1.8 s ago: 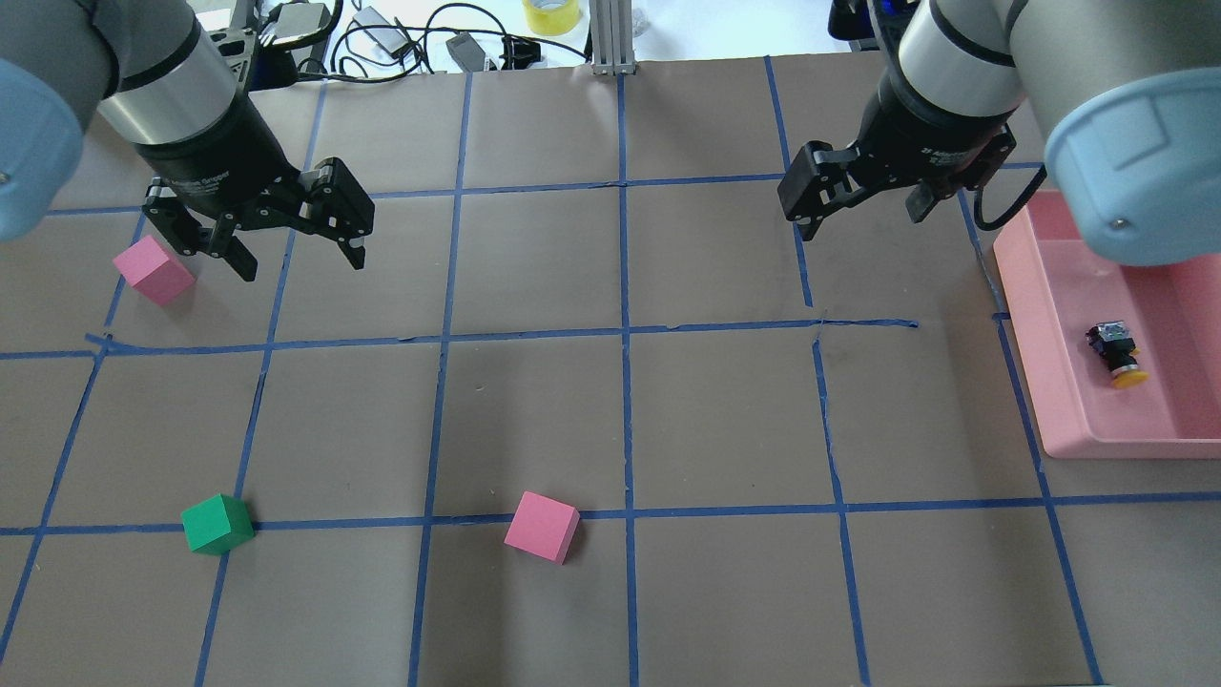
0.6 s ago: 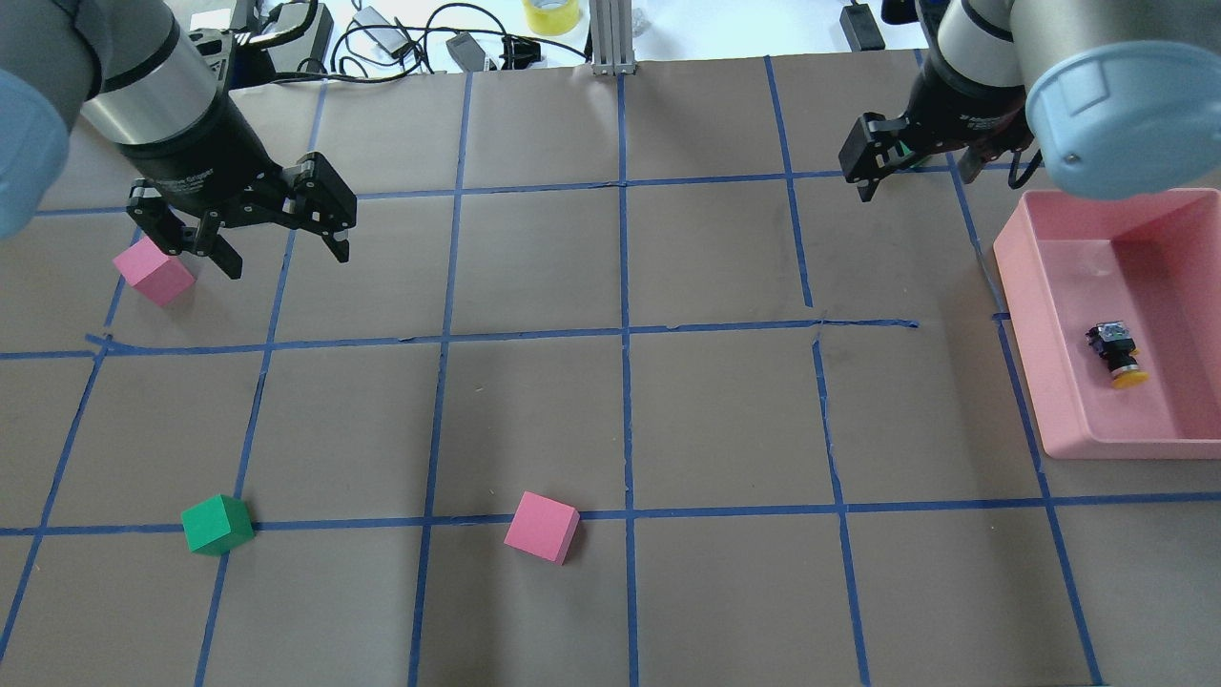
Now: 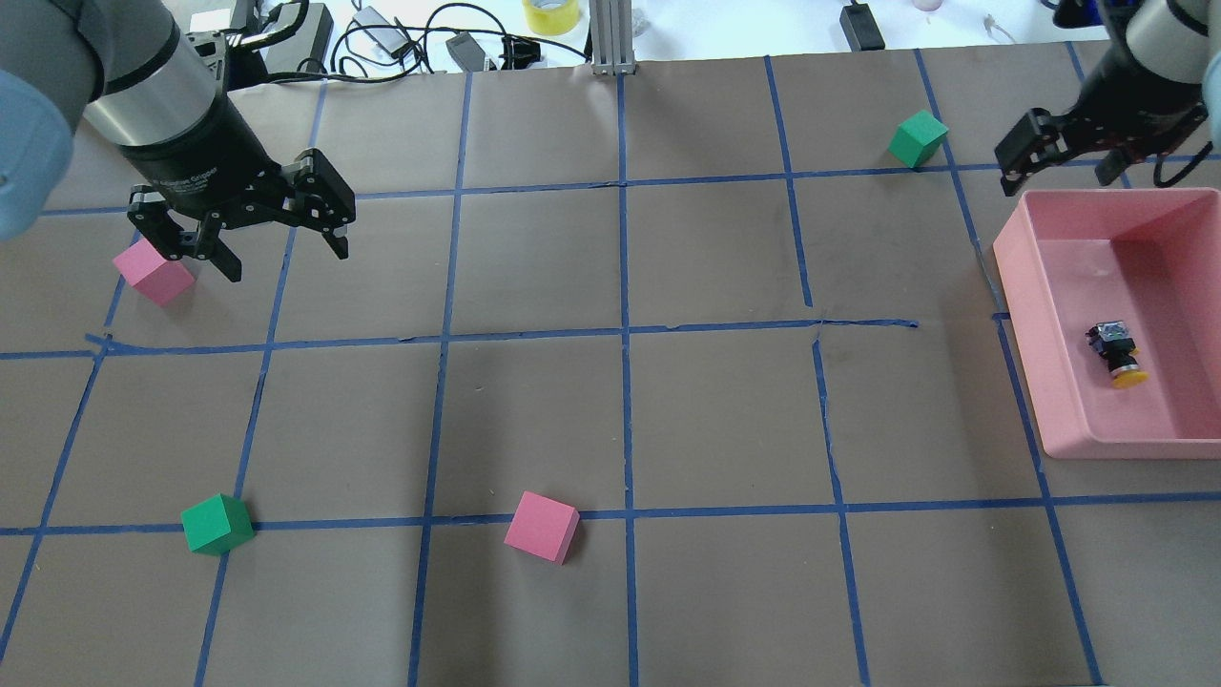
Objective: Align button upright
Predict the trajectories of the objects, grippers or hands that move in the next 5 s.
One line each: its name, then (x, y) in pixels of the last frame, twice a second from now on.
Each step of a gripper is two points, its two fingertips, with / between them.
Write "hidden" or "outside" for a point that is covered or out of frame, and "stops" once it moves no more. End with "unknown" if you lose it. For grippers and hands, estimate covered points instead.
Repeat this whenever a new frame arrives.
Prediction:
robot's left gripper: (243, 274)/(341, 252) (243, 276)/(341, 254) (241, 277)/(339, 255) (242, 281)/(340, 259) (241, 280)/(339, 258) (239, 283)/(337, 261) (235, 285)/(334, 265) (235, 286)/(334, 266) (231, 289)/(331, 269) (226, 290)/(326, 271) (218, 290)/(320, 272)
robot's right gripper: (1017, 190)/(1106, 181) (1111, 281)/(1194, 289) (1122, 315)/(1204, 323) (1098, 338)/(1177, 344) (1099, 338)/(1177, 344) (1092, 333)/(1166, 331) (1079, 331)/(1147, 320) (1073, 340)/(1138, 329) stops

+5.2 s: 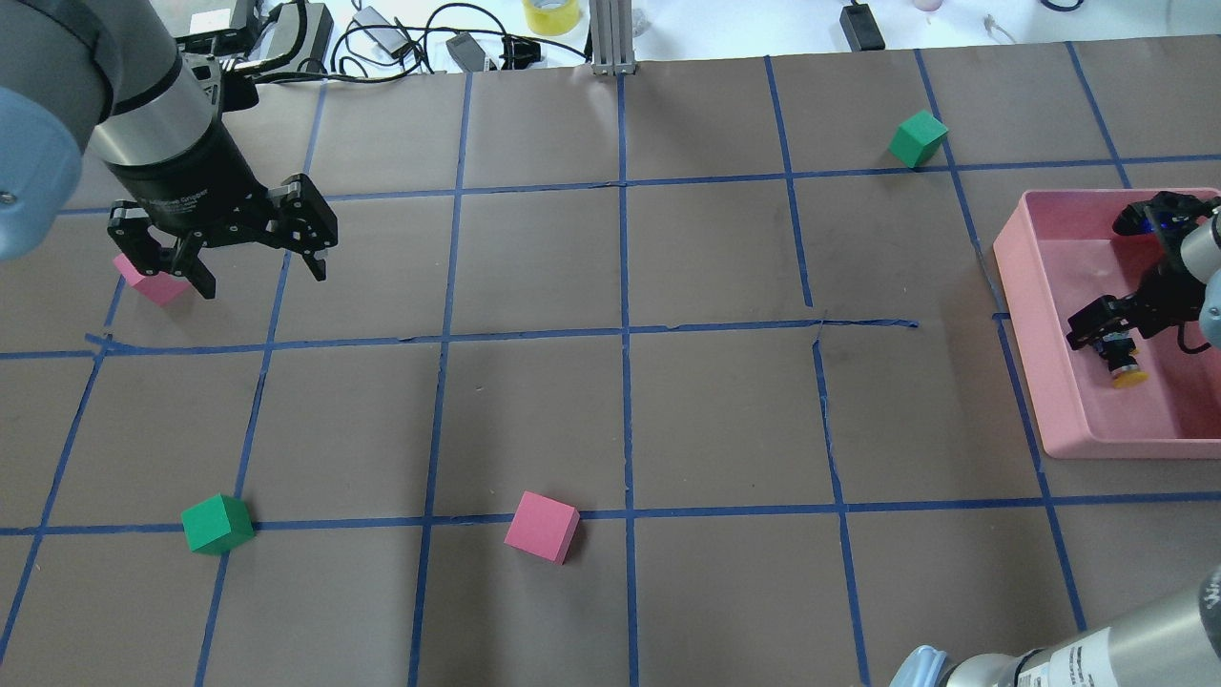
yellow-capped black push button: (1118, 355) (1118, 355) (1118, 355) (1118, 355) (1108, 355) (1115, 344) (1126, 288) (1040, 222) (820, 242) (670, 293) (611, 329)
robot's left gripper: (216, 290)/(318, 274) (210, 293)/(313, 277) (213, 297)/(315, 281) (213, 296)/(315, 280) (212, 296)/(314, 280) (214, 297)/(316, 281) (214, 297)/(316, 281) (211, 294)/(313, 278) (209, 295)/(312, 279) (221, 282)/(321, 278) (260, 275)/(350, 281)
robot's right gripper: (1076, 341)/(1142, 331) (1078, 345)/(1145, 336) (1080, 352)/(1146, 342) (1082, 355)/(1143, 346) (1091, 356)/(1121, 352) (1098, 346)/(1129, 342) (1127, 285)/(1161, 283) (1025, 218)/(1061, 216) (809, 235)/(843, 234) (656, 292)/(687, 287) (594, 331)/(623, 324)

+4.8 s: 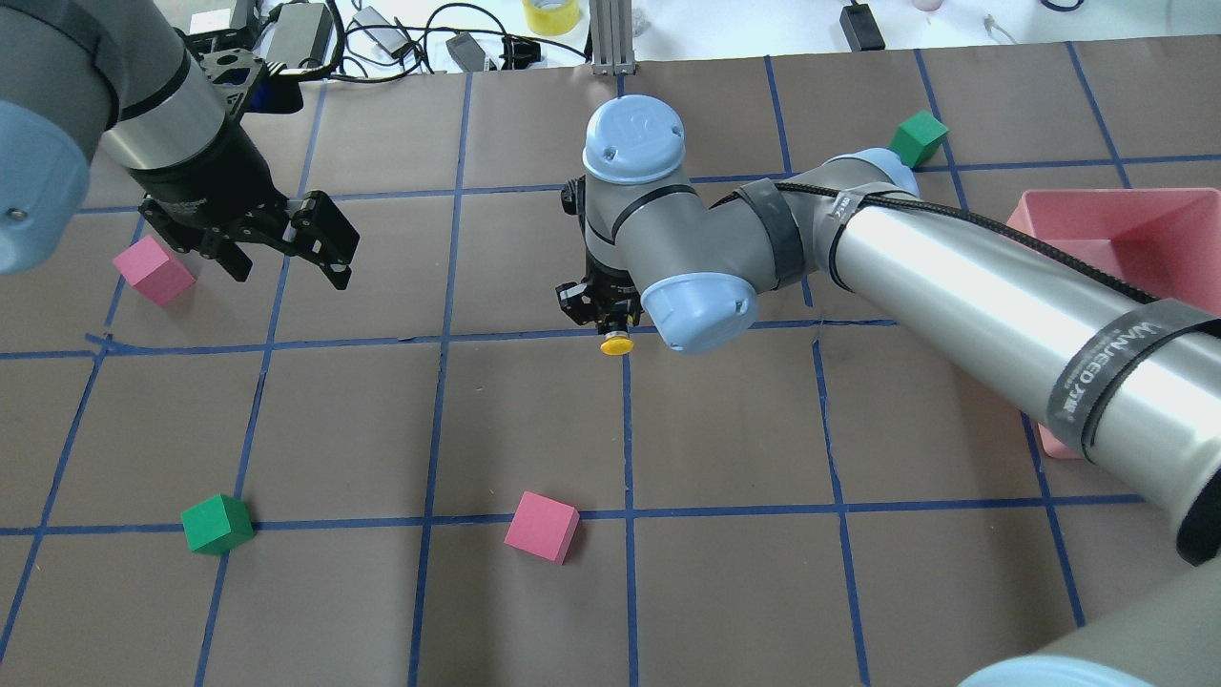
robot's left gripper: (247, 275)/(339, 281) (266, 279)/(356, 282) (276, 293)/(368, 283) (263, 297)/(356, 287) (246, 302)/(342, 295) (289, 352)/(384, 344) (343, 405)/(429, 401) (423, 425)/(506, 423) (475, 434)/(552, 434) (518, 406)/(590, 408) (541, 392)/(610, 395)
robot's right gripper: (604, 324)/(634, 317) (590, 334)/(618, 326) (592, 334)/(620, 326) (595, 336)/(623, 328) (591, 346)/(634, 334) (623, 286)/(693, 273) (772, 250)/(862, 238) (802, 233)/(903, 221) (803, 208)/(907, 195) (803, 195)/(908, 182) (802, 204)/(906, 192)

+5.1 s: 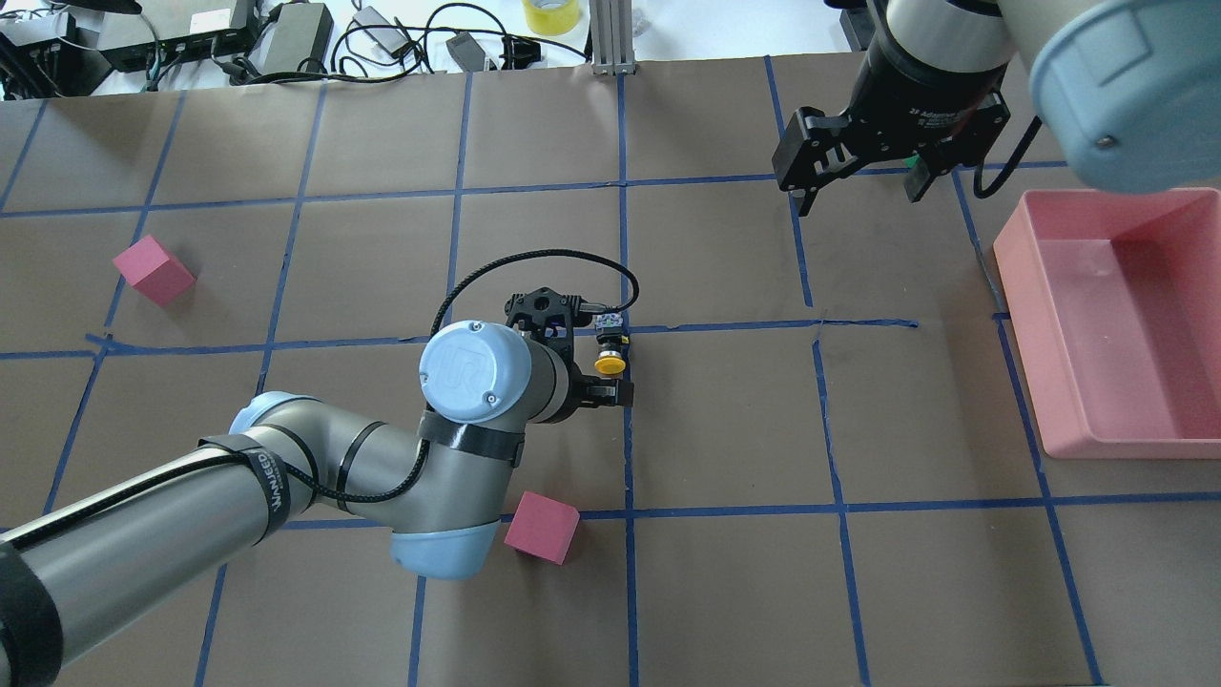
yellow-capped black push button: (610, 343) (610, 343) (610, 343) hidden hidden (611, 348) (614, 358) stops
robot's left gripper: (544, 392)/(612, 395) (557, 375)/(623, 378) (571, 361)/(636, 365) (584, 359)/(638, 362) (597, 372)/(626, 373) (600, 371)/(630, 368) (611, 385)/(638, 369) (633, 390)/(652, 365) (631, 382)/(644, 353) (635, 377)/(646, 347) (624, 374)/(634, 344)
robot's right gripper: (803, 206)/(906, 194) (806, 211)/(909, 198) (806, 211)/(908, 199) (803, 213)/(905, 201) (805, 216)/(907, 205) (805, 218)/(908, 206) (806, 219)/(908, 207) (807, 221)/(909, 208) (807, 225)/(908, 212) (806, 232)/(907, 220) (806, 235)/(906, 222)

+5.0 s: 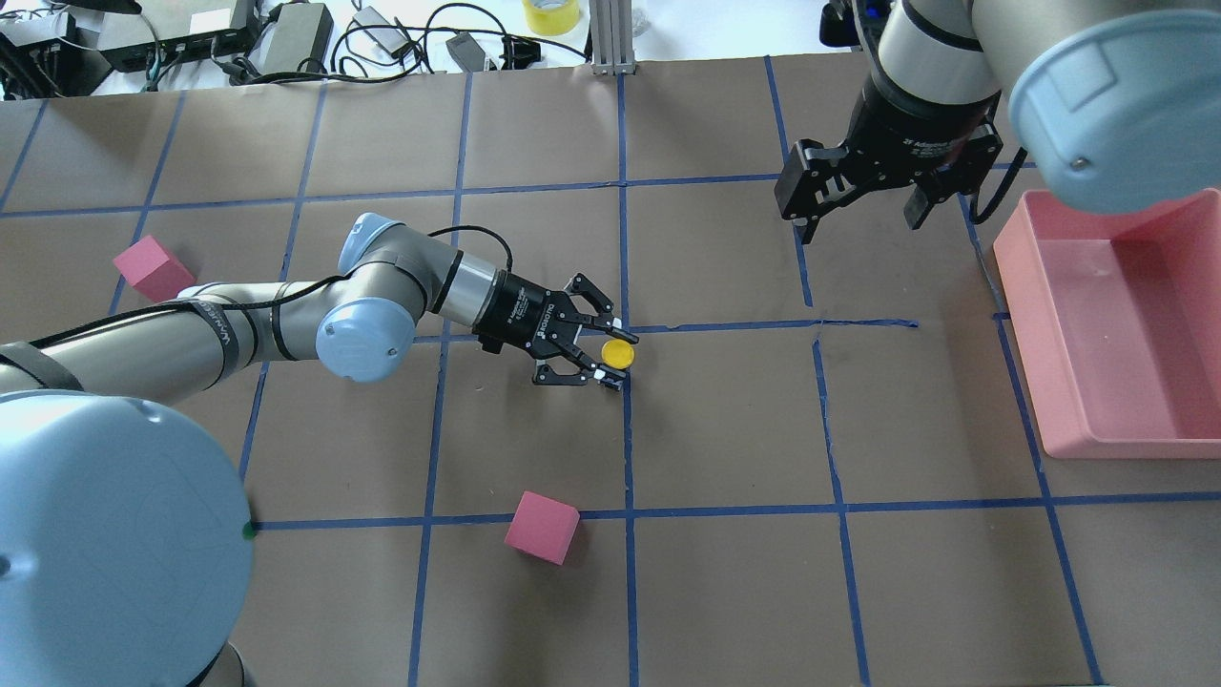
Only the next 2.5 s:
robot's left gripper: (625, 374)/(635, 345) (595, 364)/(611, 308) (536, 275)/(558, 206) (405, 234)/(461, 180) (245, 238)/(336, 219) (213, 237)/(314, 220)

